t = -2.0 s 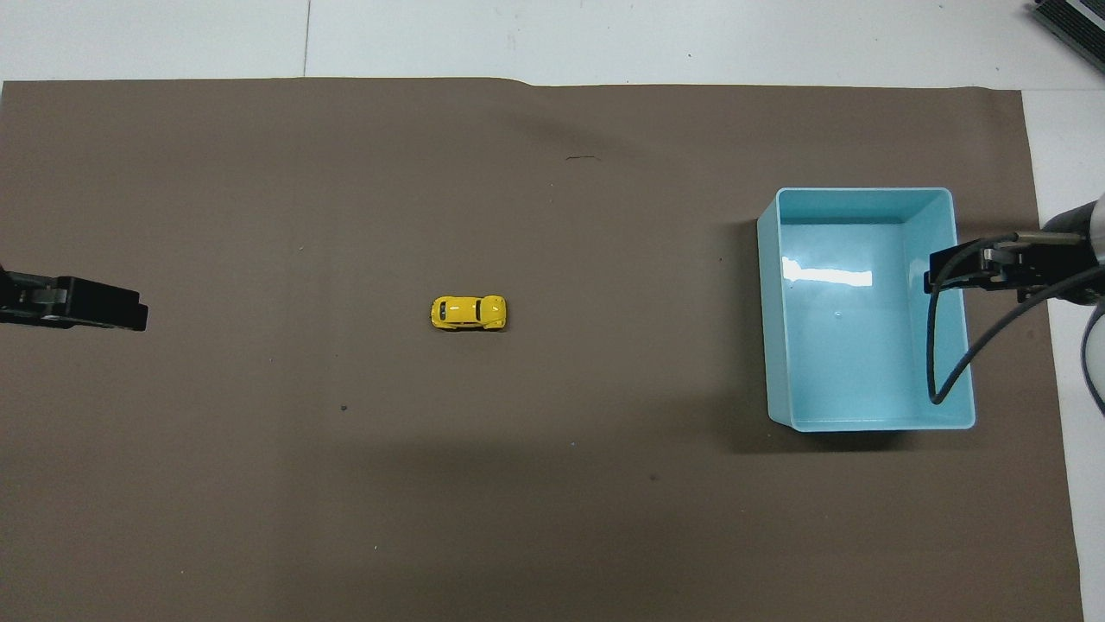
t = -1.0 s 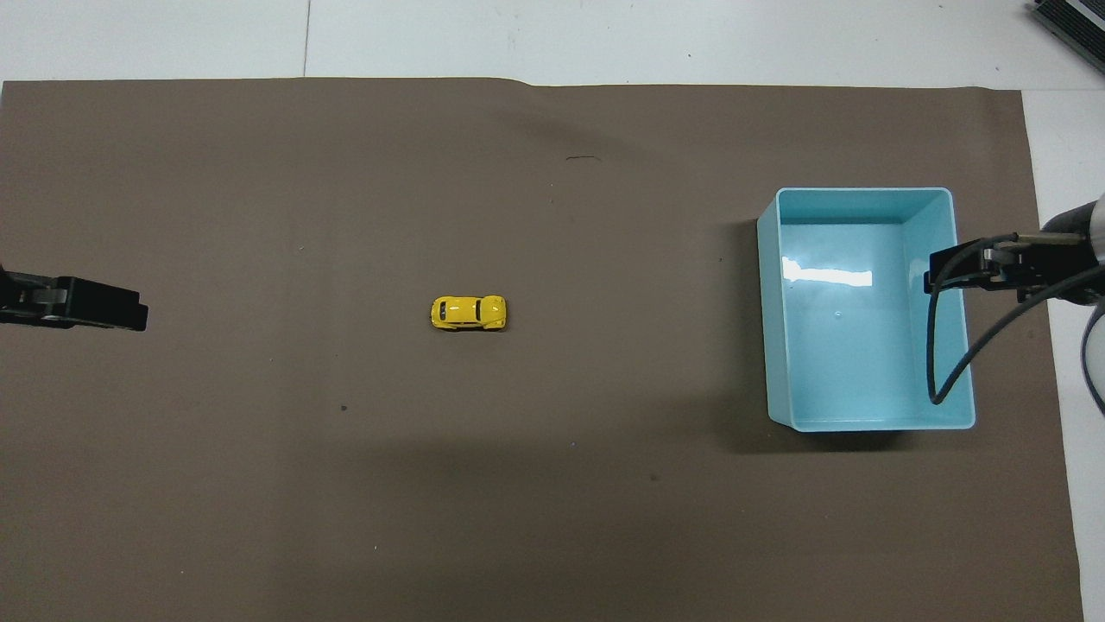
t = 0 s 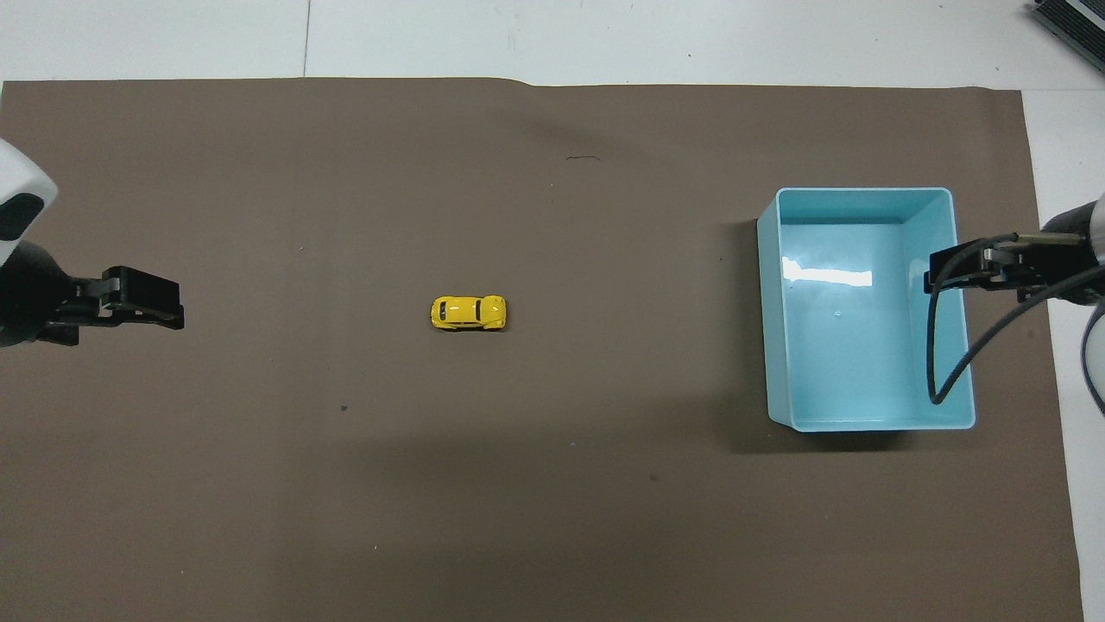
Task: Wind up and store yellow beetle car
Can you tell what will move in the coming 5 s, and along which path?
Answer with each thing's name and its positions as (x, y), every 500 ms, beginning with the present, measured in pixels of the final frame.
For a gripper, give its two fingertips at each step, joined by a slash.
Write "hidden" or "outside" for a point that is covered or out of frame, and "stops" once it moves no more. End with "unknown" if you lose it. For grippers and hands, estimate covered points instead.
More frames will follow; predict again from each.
yellow beetle toy car: (468, 313) (468, 313) (468, 313) (468, 313) (468, 313) (468, 313) (468, 313) (468, 313) (471, 314) (487, 328) (489, 334)
robot's left gripper: (170, 316)/(69, 331) (202, 308)/(112, 355) (246, 288)/(186, 362) (316, 279)/(295, 362) (397, 276)/(398, 352) (444, 280)/(450, 347) (459, 280)/(467, 342) (457, 285)/(465, 345) (459, 297)/(465, 330) (475, 309)/(475, 339) (484, 318)/(483, 347)

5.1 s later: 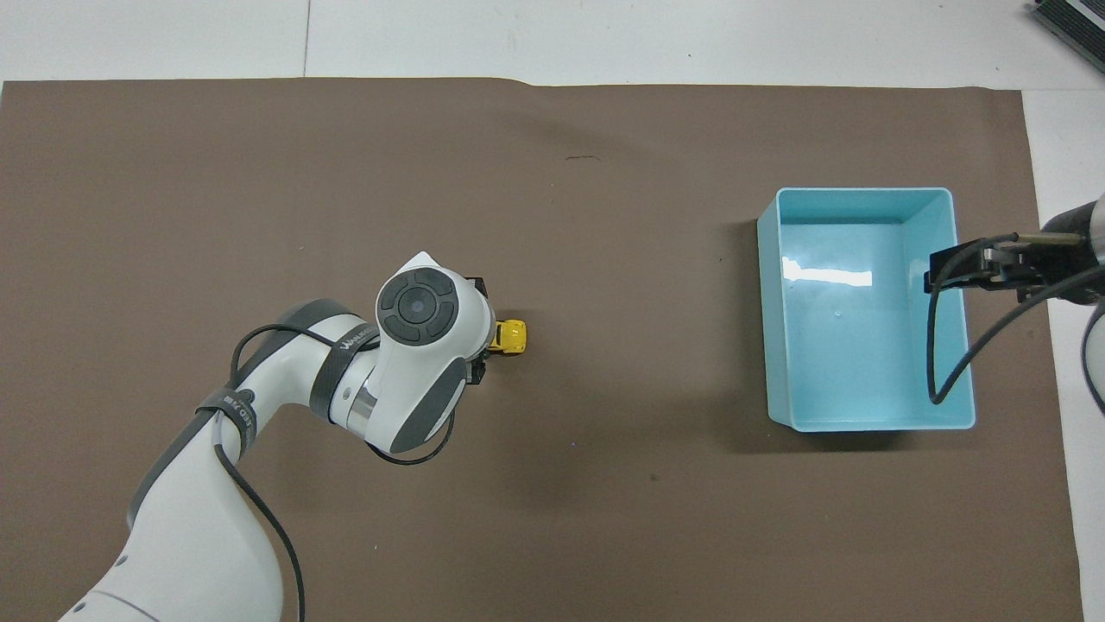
yellow beetle toy car: (489, 335) (453, 333) (404, 327) (412, 327) (534, 330) (715, 325) (722, 327) stops
robot's left gripper: (482, 318)/(481, 348) (445, 315)/(444, 345) (395, 308)/(394, 338) (392, 302)/(390, 345) (385, 275)/(384, 337) (382, 262)/(381, 325) (374, 250)/(369, 315) (349, 241)/(323, 306) (304, 242)/(255, 299) (252, 275)/(174, 296) (203, 294)/(118, 290)
robot's right gripper: (1020, 290)/(932, 283) (1020, 290)/(932, 283) (1020, 290)/(932, 283) (1020, 290)/(932, 283) (1020, 290)/(932, 283) (1020, 290)/(932, 283) (1020, 289)/(932, 282) (1015, 295)/(927, 279) (949, 306)/(869, 268) (888, 316)/(826, 255) (827, 327)/(790, 255)

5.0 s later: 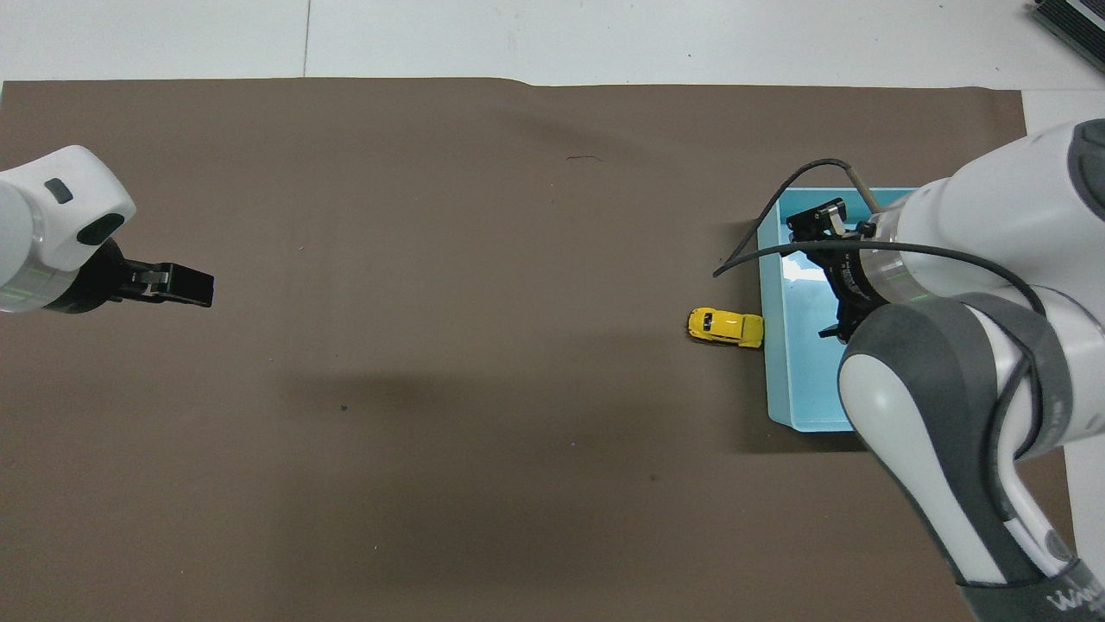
yellow beetle toy car: (725, 327) (725, 327) (725, 327) (725, 327) (725, 327) (725, 327) (725, 327) (724, 329) (720, 340) (710, 342) (698, 329)
robot's left gripper: (202, 294)/(117, 290) (154, 284)/(56, 278) (122, 284)/(17, 277) (116, 289)/(9, 282) (119, 297)/(12, 290) (117, 296)/(10, 289) (118, 296)/(11, 289) (122, 296)/(16, 290) stops
robot's right gripper: (826, 328)/(790, 255) (794, 336)/(771, 265) (769, 345)/(755, 276) (742, 349)/(735, 283) (730, 356)/(725, 295) (711, 362)/(705, 303) (712, 365)/(707, 307) (713, 363)/(708, 308) (702, 351)/(698, 320) (694, 353)/(688, 321) (681, 342)/(671, 308)

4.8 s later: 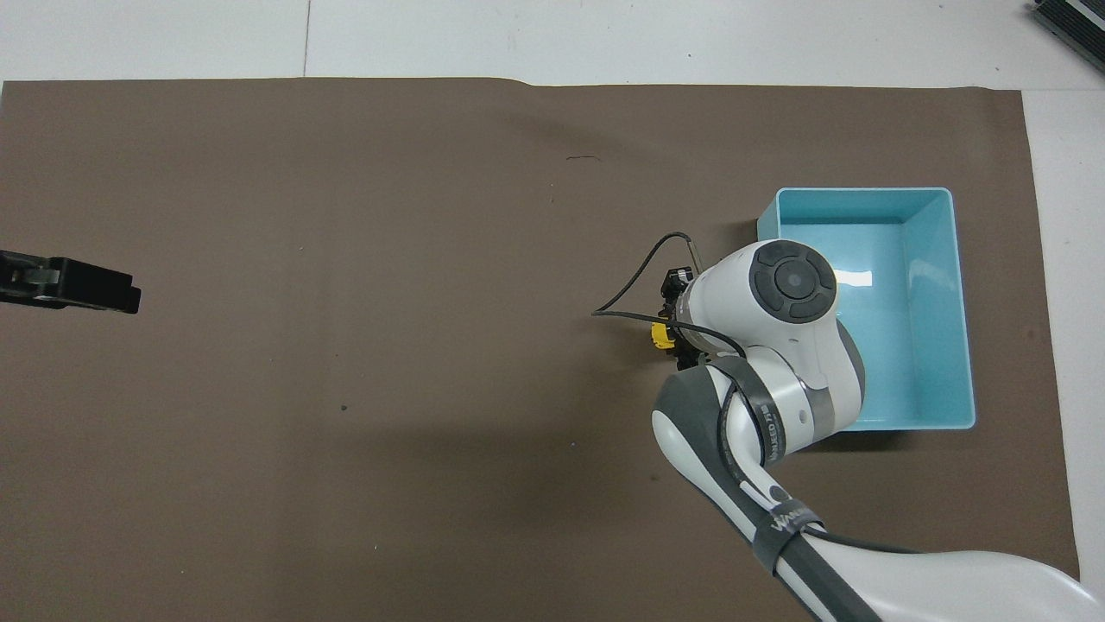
yellow beetle toy car: (691, 337) (708, 318) (753, 304) (810, 296) (872, 309) (886, 321) (862, 329) (842, 338) (829, 344) stops
robot's right gripper: (674, 348)/(666, 316) (696, 336)/(681, 302) (741, 325)/(717, 295) (811, 321)/(779, 300) (889, 333)/(853, 323) (909, 346)/(872, 344) (876, 351)/(841, 351) (849, 358)/(817, 358) (851, 359)/(810, 360) (880, 334)/(816, 337) (921, 306)/(850, 309)

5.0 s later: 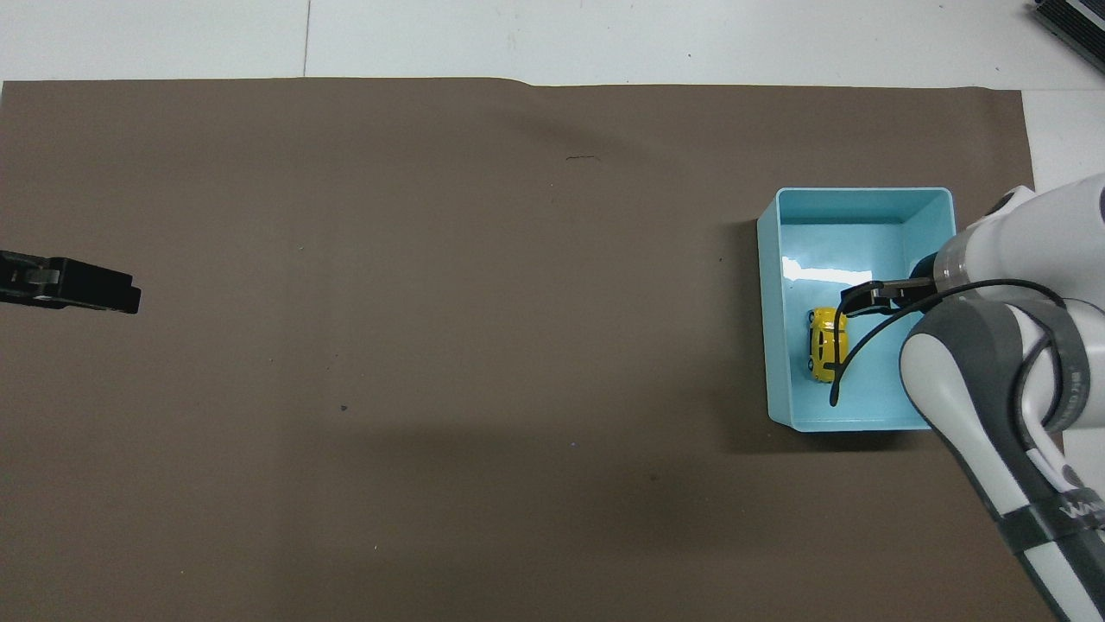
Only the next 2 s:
robot's right gripper: (922, 306)/(851, 308) (972, 288)/(891, 287) (1018, 284)/(928, 282) (1035, 283)/(942, 281) (1032, 283)/(939, 281)

